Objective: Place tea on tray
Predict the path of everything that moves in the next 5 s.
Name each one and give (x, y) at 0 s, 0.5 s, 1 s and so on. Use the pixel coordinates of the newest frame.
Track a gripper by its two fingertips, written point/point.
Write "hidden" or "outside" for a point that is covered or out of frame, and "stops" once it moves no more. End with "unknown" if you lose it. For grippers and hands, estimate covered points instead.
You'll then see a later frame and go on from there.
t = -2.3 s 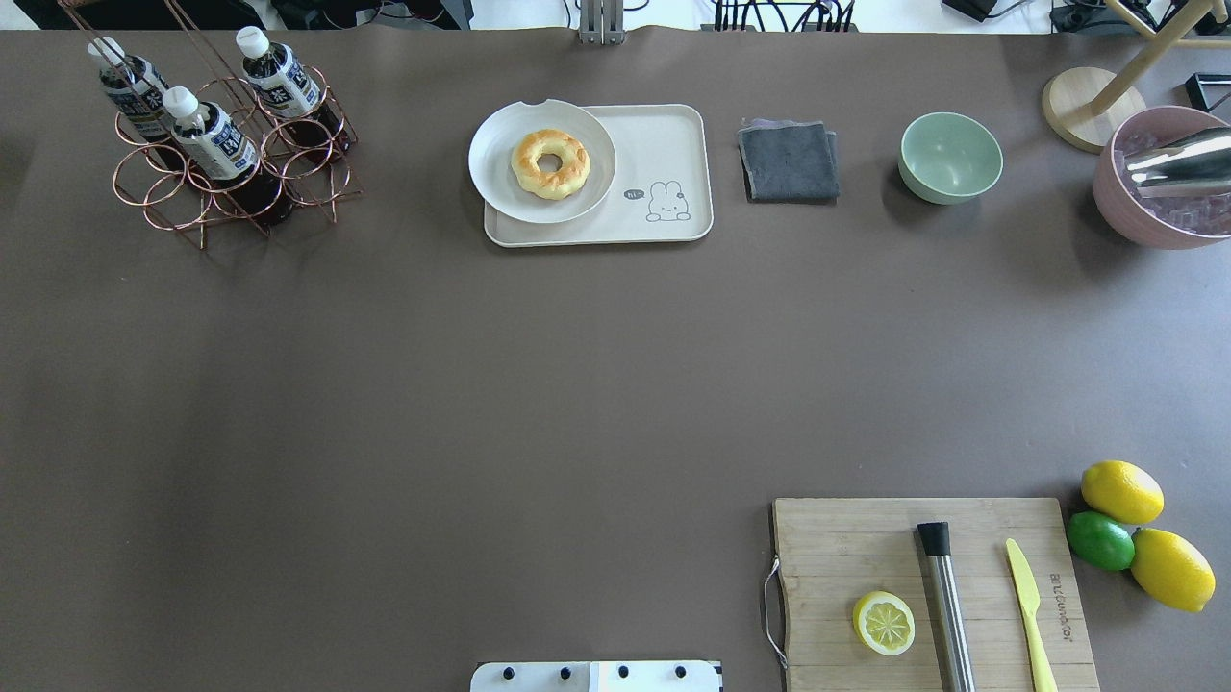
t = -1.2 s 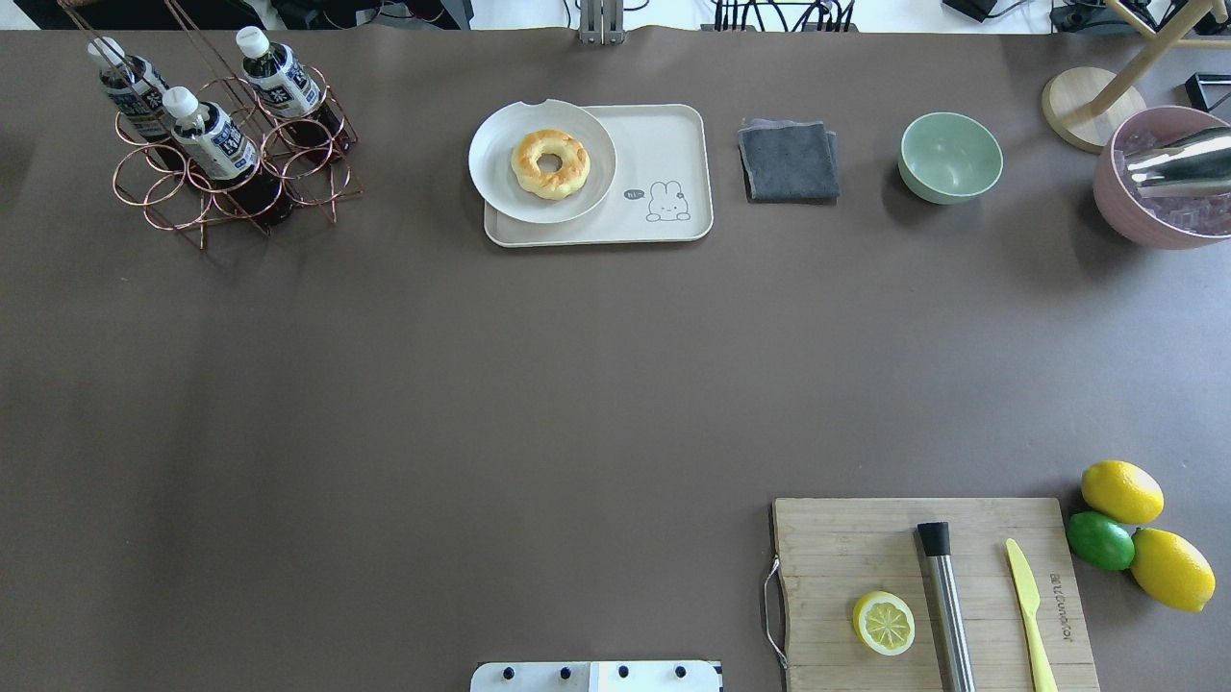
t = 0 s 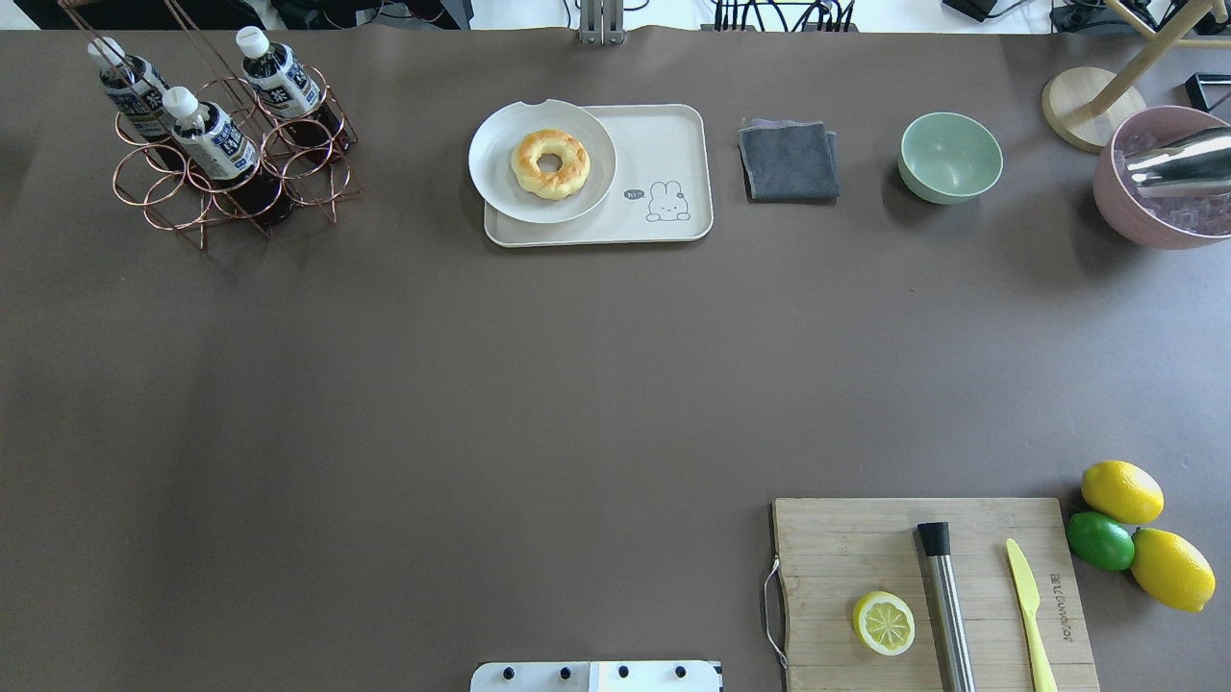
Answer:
tea bottle with white cap: (231, 161) (231, 161) (231, 161) (231, 161) (231, 161) (231, 161) (231, 161) (231, 161) (231, 161) (227, 161) (204, 130)
robot's left gripper: outside outside outside (14, 195)/(92, 182) (113, 170)/(188, 158) (122, 142)/(197, 139) (127, 110)/(203, 112) (137, 108)/(206, 110) (155, 108)/(206, 109) (169, 105)/(201, 106) (151, 77)/(180, 77)

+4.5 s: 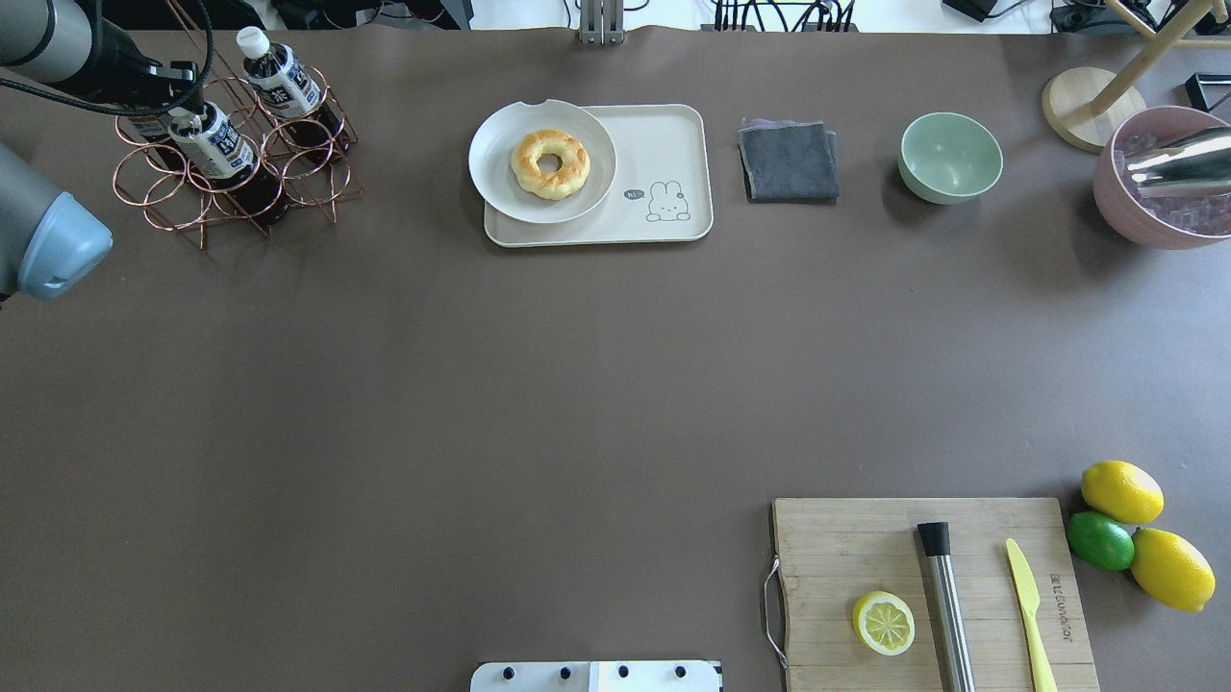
tea bottle with white cap: (227, 161) (204, 130) (173, 107) (170, 99) (291, 146) (474, 237) (564, 321) hidden hidden hidden (569, 386)
robot's left gripper: (169, 105)/(201, 106) (151, 77)/(180, 77) (97, 32)/(129, 31) (46, 2)/(84, 2) (195, 45)/(232, 44) (432, 169)/(468, 168) (537, 283)/(571, 283) (556, 336)/(589, 338) (558, 342)/(591, 343) (549, 347)/(583, 348) (526, 342)/(610, 345)
robot's right gripper: outside outside outside outside outside outside (1215, 313)/outside (1212, 315)/outside (1210, 313)/outside (1209, 311)/outside (1194, 292)/outside

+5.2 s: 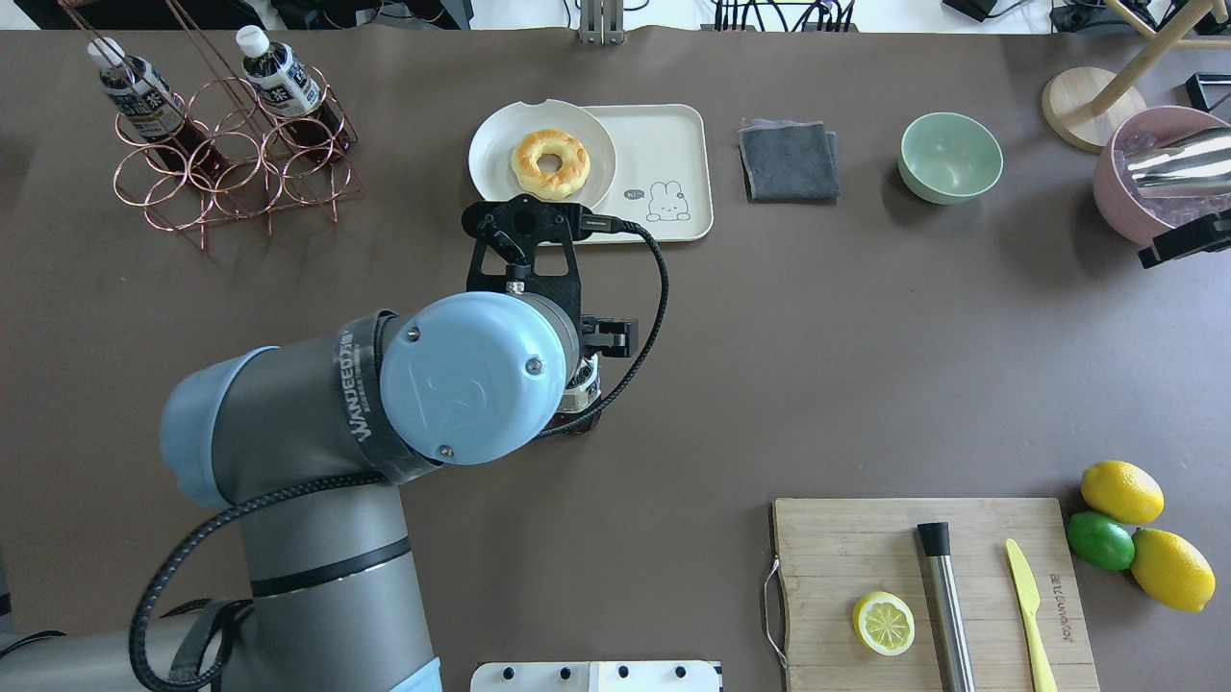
tea bottle with white cap: (569, 386) (569, 386) (569, 386) (569, 386) (569, 386) (569, 386) (569, 386) (573, 377) (610, 293) (644, 185) (670, 95)
robot's left gripper: (514, 332)/(607, 334) (410, 269)/(505, 272) (245, 197)/(338, 210) (80, 189)/(163, 213) (9, 209)/(87, 232) outside/(76, 239) outside/(76, 237) outside/(77, 237) (1, 214)/(78, 236) outside/(68, 240) outside/(62, 240)
robot's right gripper: (1160, 270)/(1226, 252) (932, 236)/(1001, 237) (690, 274)/(779, 284) (548, 353)/(649, 357) (492, 347)/(584, 349) (516, 348)/(597, 345) (529, 355)/(599, 353) (547, 354)/(578, 353) (587, 252)/(621, 252) (637, 64)/(669, 64) (658, 27)/(687, 25)

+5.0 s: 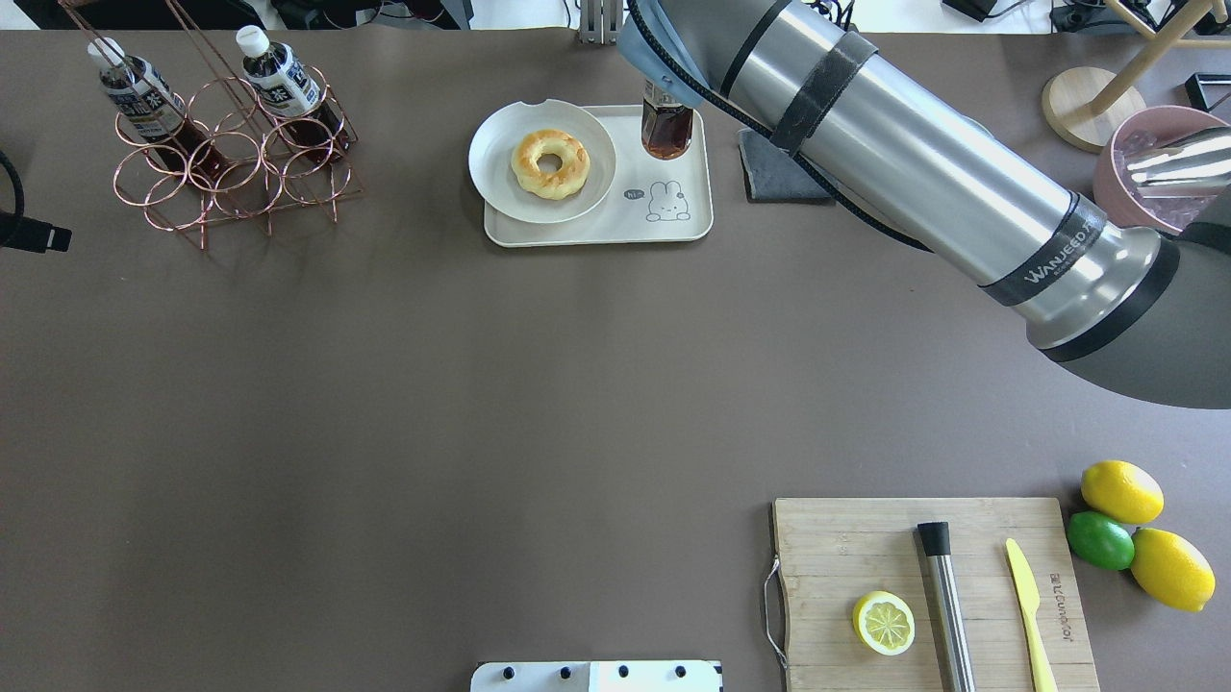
tea bottle with white cap: (669, 94) (666, 107) (660, 119) stops
robot's left gripper: outside/(62, 240) outside/(62, 239) outside/(62, 241) outside/(61, 242) outside/(62, 242) outside/(20, 228) outside outside outside outside outside
robot's right gripper: (658, 27)/(686, 25) (652, 45)/(680, 43) (643, 62)/(670, 60) (647, 64)/(674, 61) (634, 59)/(690, 54) (713, 5)/outside (960, 36)/(1035, 18) (1197, 137)/outside outside outside outside

